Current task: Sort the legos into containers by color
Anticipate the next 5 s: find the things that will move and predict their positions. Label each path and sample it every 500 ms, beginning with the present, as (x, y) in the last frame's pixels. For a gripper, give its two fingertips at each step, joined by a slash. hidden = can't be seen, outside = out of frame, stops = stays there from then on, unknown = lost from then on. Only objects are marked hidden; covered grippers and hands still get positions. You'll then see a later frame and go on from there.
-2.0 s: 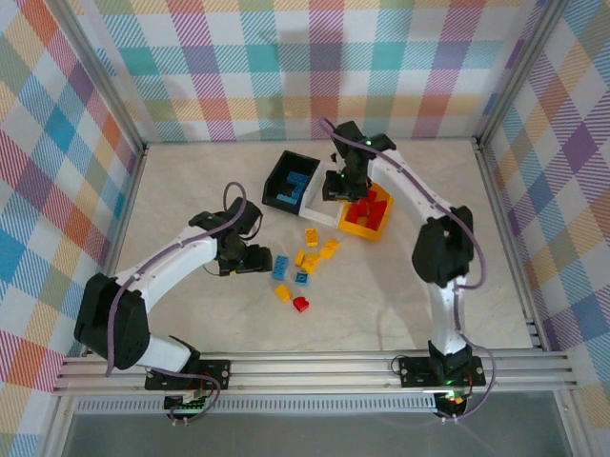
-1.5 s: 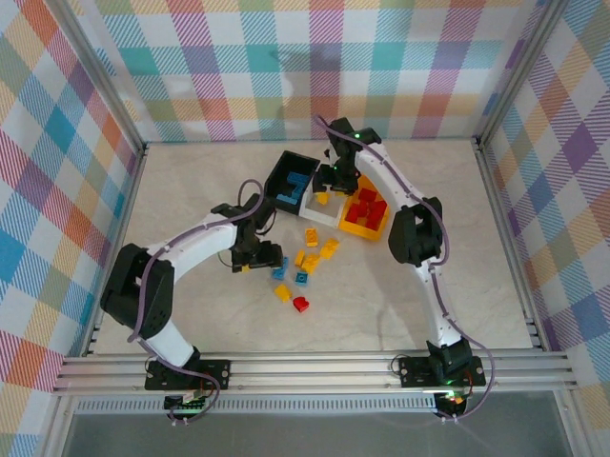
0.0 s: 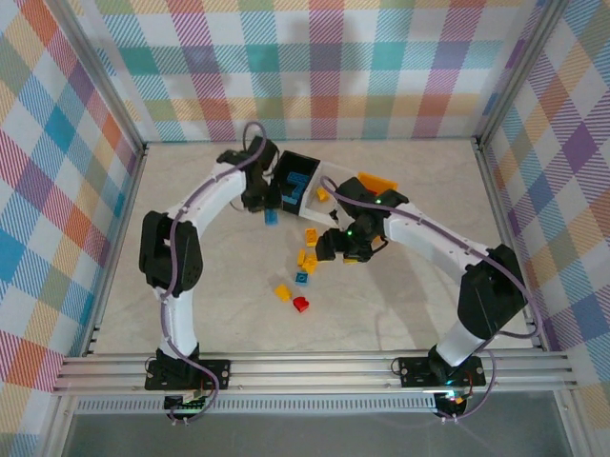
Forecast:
long blue lego brick: (271, 213) (283, 187) (290, 188) (291, 189) (291, 189) (291, 189) (291, 189) (288, 187) (282, 185) stops
small blue lego brick: (301, 278) (301, 278) (301, 278) (301, 278) (302, 278) (304, 272) (302, 227) (294, 171) (290, 168) stops
robot's left gripper: (267, 210)/(275, 209) (281, 176)/(288, 174) (279, 181)/(298, 176) (236, 203)/(262, 197) (218, 232)/(246, 226) (217, 243)/(245, 238) (230, 274)/(257, 266) (237, 283)/(265, 272) (245, 287)/(277, 275) (263, 293)/(292, 281) (265, 294)/(288, 282)
robot's right gripper: (321, 260)/(343, 261) (320, 261)/(342, 262) (310, 265)/(333, 264) (290, 280)/(315, 278) (292, 279)/(312, 279) (301, 277)/(308, 277) (297, 216)/(305, 217) (290, 172)/(304, 175) (295, 174)/(312, 178) (321, 222)/(338, 225) (325, 228)/(341, 231)

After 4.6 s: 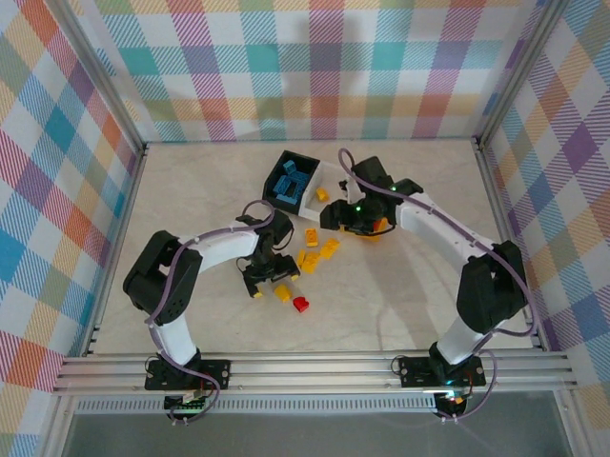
small yellow lego brick: (282, 292) (283, 292) (285, 292) (289, 285) (305, 252) (320, 218) (331, 198) (334, 200) stops
red lego brick: (300, 304) (300, 304) (300, 304) (300, 304) (300, 304) (300, 304) (300, 304) (300, 304) (300, 304) (305, 300) (317, 285)
robot's left gripper: (263, 293)/(291, 280) (265, 294)/(288, 282) (273, 297)/(294, 286) (283, 298)/(293, 294) (294, 246)/(303, 244) (327, 188)/(336, 186) (321, 192)/(340, 188) (271, 196)/(293, 191) (215, 232)/(237, 223) stops
robot's right gripper: (323, 225)/(340, 229) (325, 228)/(341, 231) (325, 232)/(340, 235) (328, 230)/(343, 233) (337, 228)/(356, 232) (338, 234)/(357, 238) (337, 241)/(357, 245) (295, 294)/(318, 285) (288, 305)/(310, 290) (298, 302)/(309, 293) (307, 283)/(317, 277)

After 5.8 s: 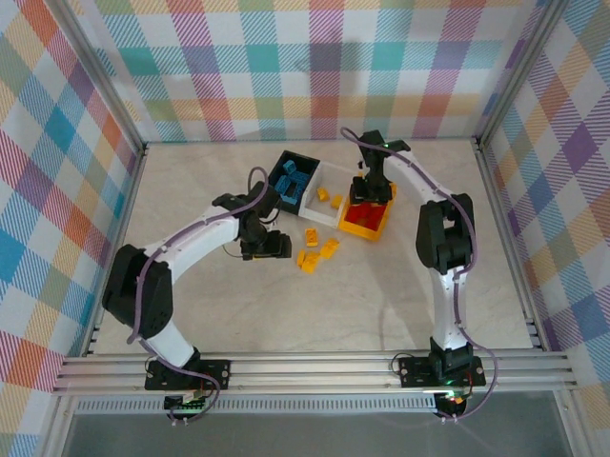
narrow yellow lego brick: (299, 258) (299, 258) (298, 258) (294, 251) (306, 221) (324, 202) stops
rectangular yellow lego brick: (311, 237) hidden (311, 237) (311, 237) (311, 237) (311, 237) (311, 237) (311, 237) (311, 237) (311, 232) (318, 205)
robot's left gripper: (263, 257)/(285, 256) (289, 249)/(309, 250) (294, 250)/(306, 251) (294, 252)/(297, 253) (303, 180)/(307, 179) (317, 185)/(326, 182) (295, 221)/(315, 222) (296, 238)/(320, 237) (305, 234)/(321, 234) (305, 236)/(315, 236) (313, 200)/(324, 199)
robot's right gripper: (356, 204)/(371, 204) (361, 200)/(380, 201) (367, 218)/(387, 221) (366, 220)/(386, 222) (365, 231)/(384, 236) (361, 229)/(380, 235) (347, 240)/(368, 245) (345, 243)/(366, 248) (345, 246)/(367, 251) (344, 244)/(366, 249) (345, 239)/(367, 244)

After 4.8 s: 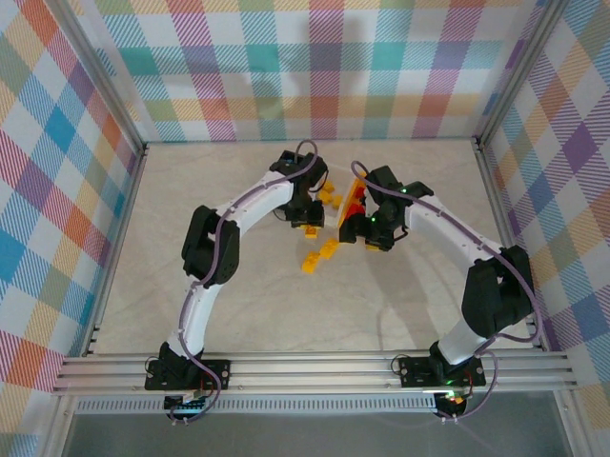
rectangular yellow lego brick: (311, 229) (322, 193) (323, 195) (323, 195) (323, 195) (323, 195) (323, 195) (323, 195) hidden hidden (323, 195)
long yellow lego brick: (311, 262) (311, 262) (311, 262) (311, 262) (311, 262) (311, 262) (311, 262) (298, 254) (306, 224) (324, 201) (332, 206)
robot's left gripper: (306, 226)/(316, 226) (321, 183)/(333, 181) (319, 185)/(339, 182) (284, 225)/(307, 227) (289, 257)/(311, 264) (299, 259)/(319, 268) (300, 260)/(316, 268) (297, 260)/(305, 263) (298, 210)/(308, 211) (323, 195)/(332, 195) (325, 193)/(340, 192)
robot's right gripper: (344, 242)/(366, 247) (346, 238)/(368, 242) (354, 243)/(377, 249) (347, 212)/(371, 218) (350, 241)/(376, 250) (356, 250)/(381, 258) (358, 252)/(383, 261) (356, 247)/(381, 258) (347, 237)/(372, 250) (349, 234)/(378, 248) (370, 240)/(402, 253)

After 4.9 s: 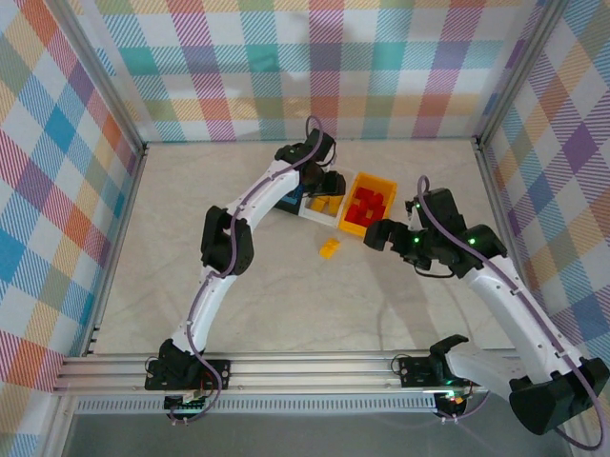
long yellow lego brick: (329, 248) (329, 248) (329, 248) (329, 248) (329, 248) (328, 248) (325, 246) (322, 233) (328, 199) (332, 188) (335, 194)
robot's left gripper: (325, 193)/(340, 192) (324, 194)/(340, 193) (315, 217)/(335, 223) (316, 237)/(338, 249) (316, 243)/(335, 255) (320, 246)/(334, 254) (323, 248)/(330, 253) (312, 223)/(321, 223) (326, 170)/(334, 168) (338, 180)/(346, 176) (338, 179)/(350, 172)

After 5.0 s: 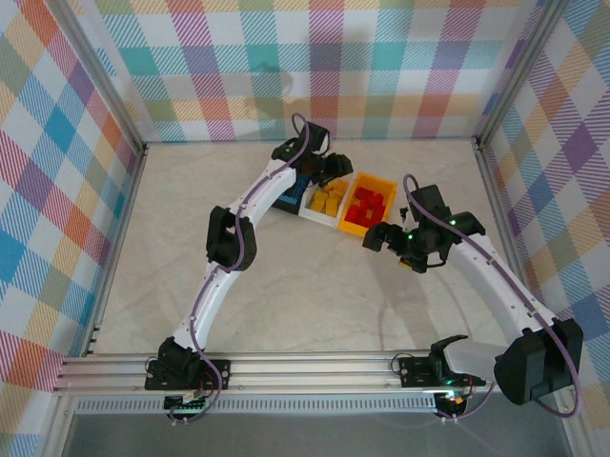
robot's left gripper: (338, 179)/(350, 172) (335, 181)/(349, 175) (287, 174)/(320, 170) (215, 203)/(252, 197) (200, 214)/(238, 209) (184, 224)/(223, 218) (179, 223)/(216, 217) (187, 229)/(220, 227) (199, 222)/(231, 222) (198, 226)/(230, 226) (193, 230)/(225, 228)
robot's right gripper: (368, 246)/(398, 261) (368, 245)/(398, 260) (364, 223)/(394, 235) (365, 199)/(398, 195) (411, 210)/(445, 210) (401, 217)/(431, 216) (398, 225)/(428, 223) stops

